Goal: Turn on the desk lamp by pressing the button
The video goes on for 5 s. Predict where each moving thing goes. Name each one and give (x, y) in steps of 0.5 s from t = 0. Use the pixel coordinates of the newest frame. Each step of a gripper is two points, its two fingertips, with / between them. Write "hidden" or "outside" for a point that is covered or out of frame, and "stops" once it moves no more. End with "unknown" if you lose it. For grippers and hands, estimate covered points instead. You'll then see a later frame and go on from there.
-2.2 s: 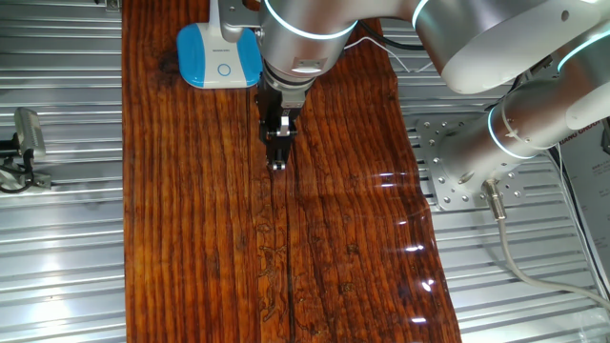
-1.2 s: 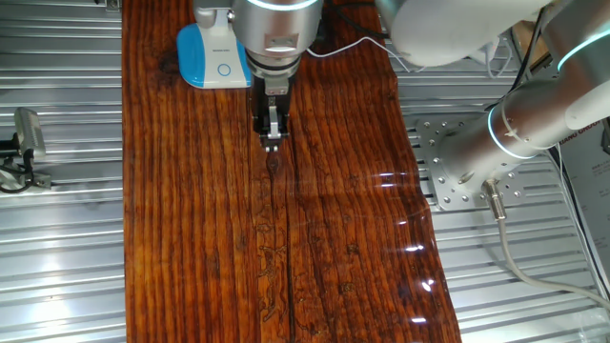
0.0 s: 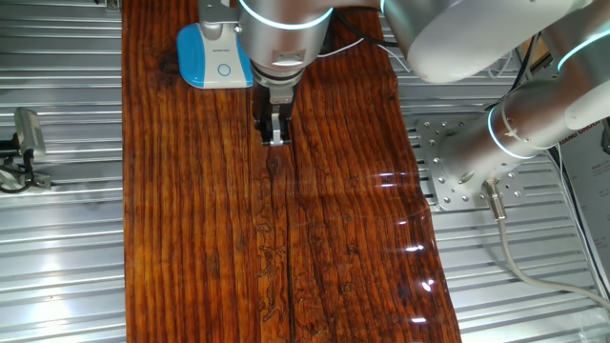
gripper: (265, 138)/(265, 138) (267, 140)/(267, 140) (273, 145)/(273, 145) (275, 146)/(275, 146) (277, 141)/(277, 141) (278, 135)/(278, 135) (278, 127)/(278, 127) (280, 123)/(280, 123) stops

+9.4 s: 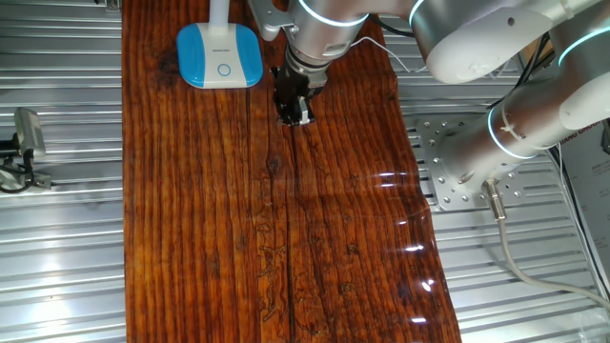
gripper: (279, 121)/(279, 121) (278, 122)/(278, 122) (282, 118)/(282, 118) (288, 108)/(288, 108) (287, 107)/(287, 107) (288, 107)/(288, 107) (289, 107)/(289, 107) (289, 106)/(289, 106) (287, 107)/(287, 107) (290, 106)/(290, 106) (286, 109)/(286, 109)

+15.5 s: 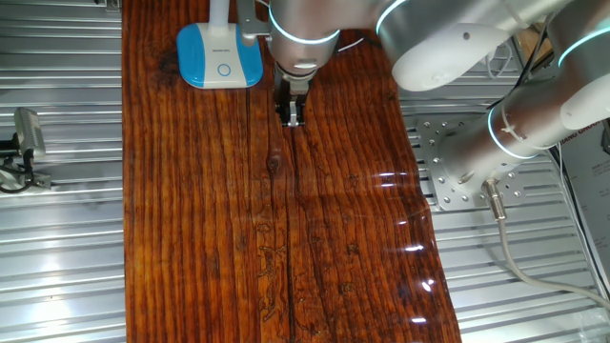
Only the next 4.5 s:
gripper: (282, 119)/(282, 119) (278, 107)/(278, 107) (278, 99)/(278, 99) (276, 91)/(276, 91) (275, 85)/(275, 85) (273, 86)/(273, 86) (271, 87)/(271, 87) (268, 87)/(268, 87) (265, 86)/(265, 86) (262, 84)/(262, 84)

